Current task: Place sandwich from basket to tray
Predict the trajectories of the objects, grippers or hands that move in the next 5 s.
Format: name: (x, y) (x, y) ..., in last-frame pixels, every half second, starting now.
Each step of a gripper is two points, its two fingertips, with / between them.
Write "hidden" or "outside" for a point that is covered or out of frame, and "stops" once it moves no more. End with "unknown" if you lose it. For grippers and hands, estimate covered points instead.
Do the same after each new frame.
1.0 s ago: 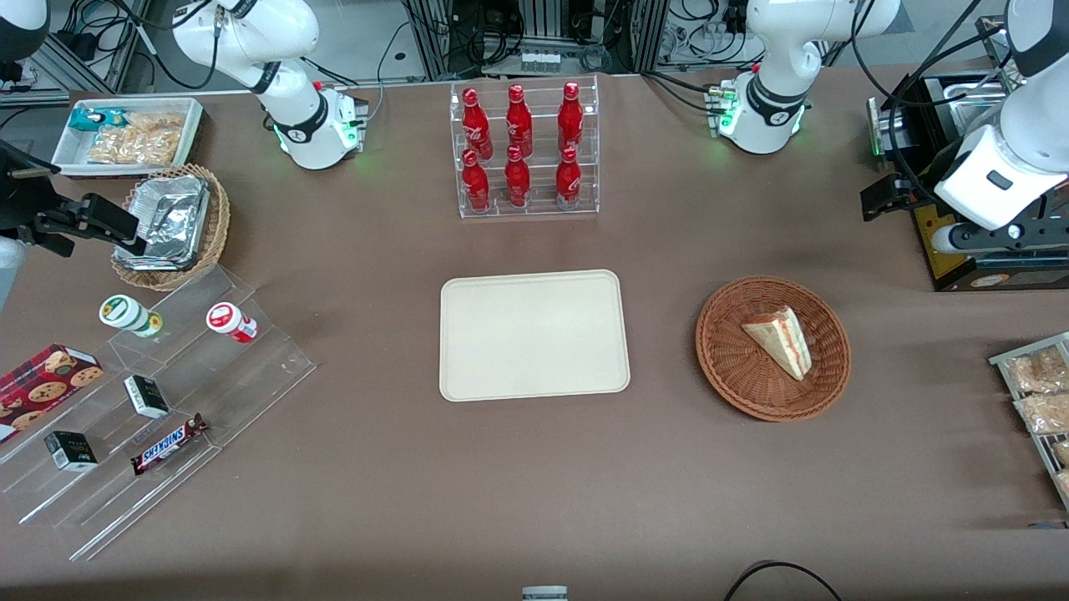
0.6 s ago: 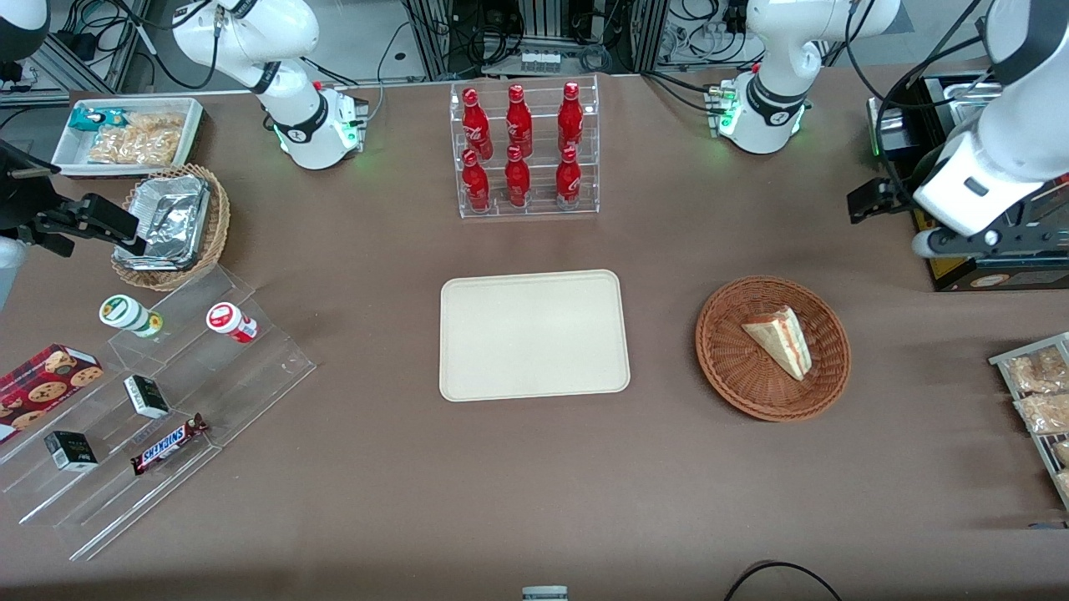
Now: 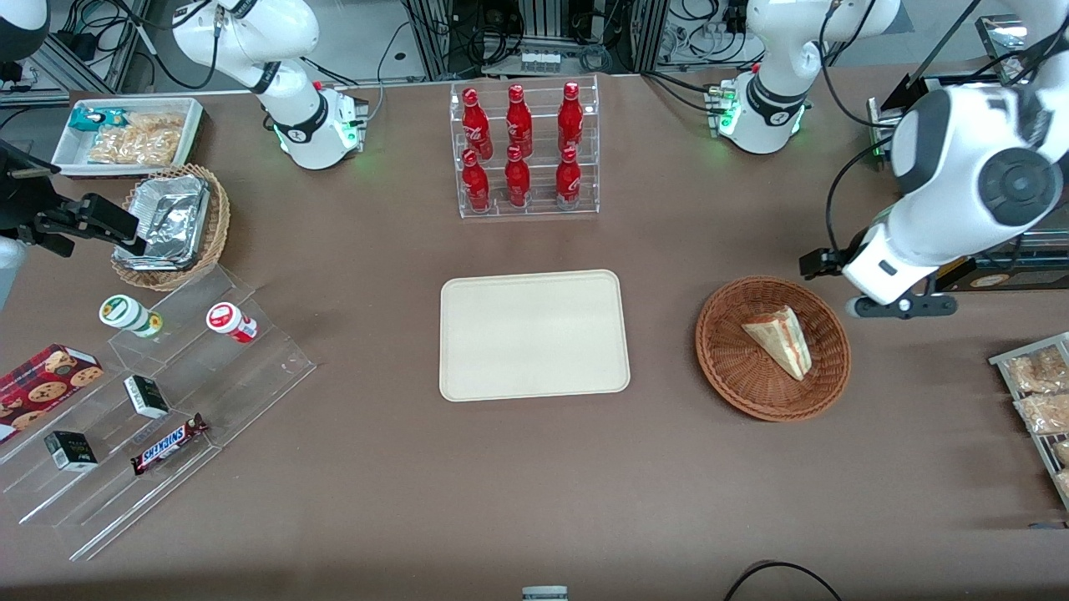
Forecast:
triangular sandwich: (780, 341) (780, 341) (780, 341) (780, 341) (780, 341) (781, 337) (752, 335) (678, 341) (598, 340) (543, 337) (531, 336)
gripper: (809, 274)/(865, 272) (789, 296)/(839, 290) (784, 320)/(820, 293) (775, 337)/(802, 303) (768, 341)/(790, 309) (778, 325)/(787, 314) (761, 318)/(768, 314) (679, 318)/(686, 317) (597, 319)/(604, 318) (540, 316)/(547, 314) (529, 316)/(536, 315)

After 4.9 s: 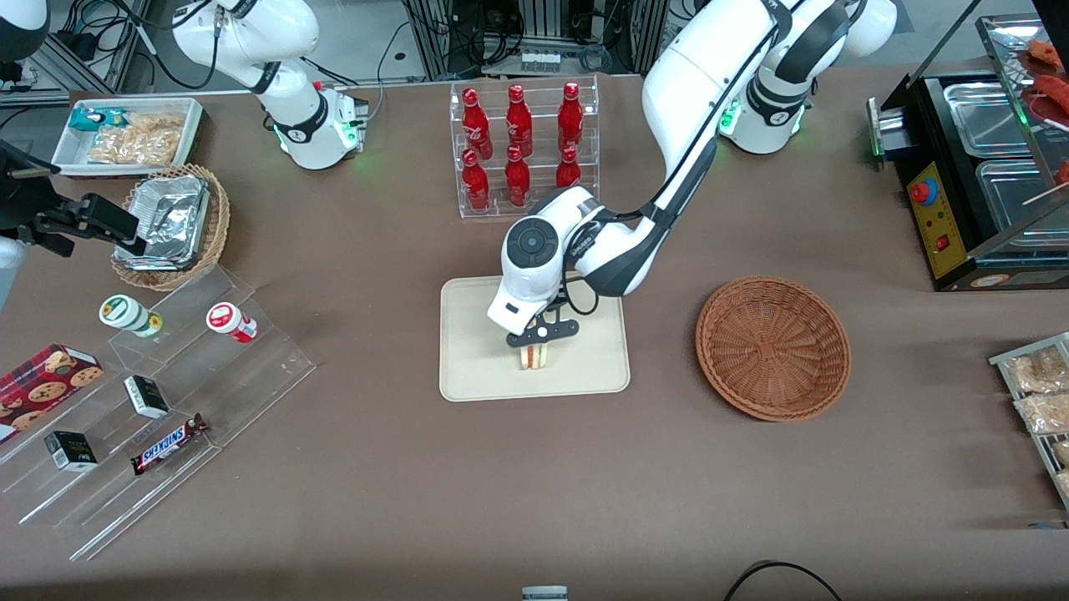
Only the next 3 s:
gripper: (529, 317)/(536, 315) (526, 318)/(541, 315) (504, 324)/(548, 314) (529, 311)/(577, 298) (602, 311)/(653, 293) (685, 305)/(740, 291) (756, 273)/(814, 264)

